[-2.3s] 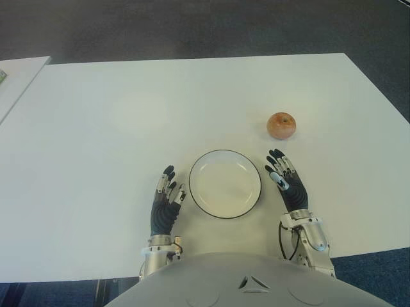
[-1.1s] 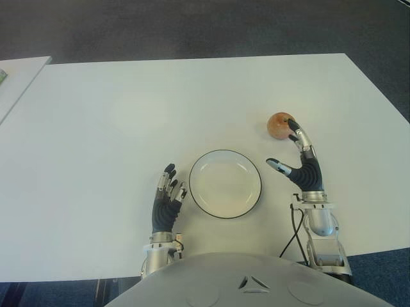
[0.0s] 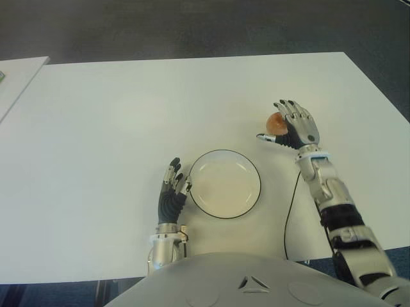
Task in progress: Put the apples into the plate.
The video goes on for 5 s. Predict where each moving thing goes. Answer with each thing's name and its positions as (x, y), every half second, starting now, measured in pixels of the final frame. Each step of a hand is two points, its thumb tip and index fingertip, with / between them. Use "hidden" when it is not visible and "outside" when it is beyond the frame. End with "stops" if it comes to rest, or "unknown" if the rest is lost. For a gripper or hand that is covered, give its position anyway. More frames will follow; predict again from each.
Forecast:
right robot hand: (257, 136)/(274, 104) (258, 130)/(274, 105) (262, 126)/(277, 102) (262, 127)/(278, 102) (261, 128)/(278, 102) (262, 130)/(279, 103) (264, 132)/(280, 104) (267, 136)/(280, 107) (268, 135)/(282, 107) stops

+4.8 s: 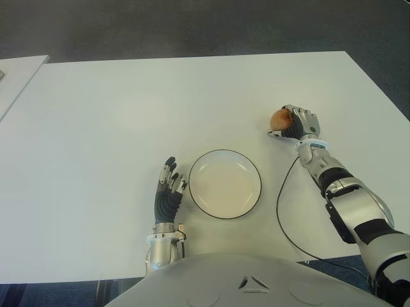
red-yellow apple: (284, 122) (278, 110) (267, 103) (248, 123) (233, 151) (227, 173) (227, 188) (227, 192) (225, 193) (221, 195) (218, 195)
right robot hand: (268, 134)/(282, 107) (262, 124)/(276, 95) (251, 120)/(263, 85) (235, 144)/(239, 106) (226, 175)/(218, 135) (226, 197)/(209, 158) (230, 212)/(208, 175) (233, 217)/(207, 180) (231, 218)/(207, 180) (229, 216)/(207, 179) (226, 212)/(207, 175)

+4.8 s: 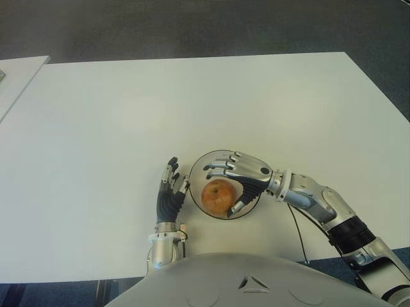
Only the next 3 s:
red-yellow apple: (219, 196) (216, 192) (209, 173) (207, 157) (207, 155) (205, 157) (202, 162)
white plate with dark rim: (225, 185) (224, 183) (224, 178) (222, 174) stops
left robot hand: (187, 176)/(175, 158) (187, 176)/(175, 158) (186, 175)/(174, 158) (184, 176)/(171, 158) (182, 176)/(170, 159) (180, 175)/(168, 158) (178, 176)/(165, 159)
right robot hand: (228, 216)/(207, 178) (223, 207)/(206, 170) (226, 174)/(221, 140) (243, 147)/(248, 120) (260, 143)/(264, 124) (265, 146)/(268, 129) (267, 151)/(269, 133)

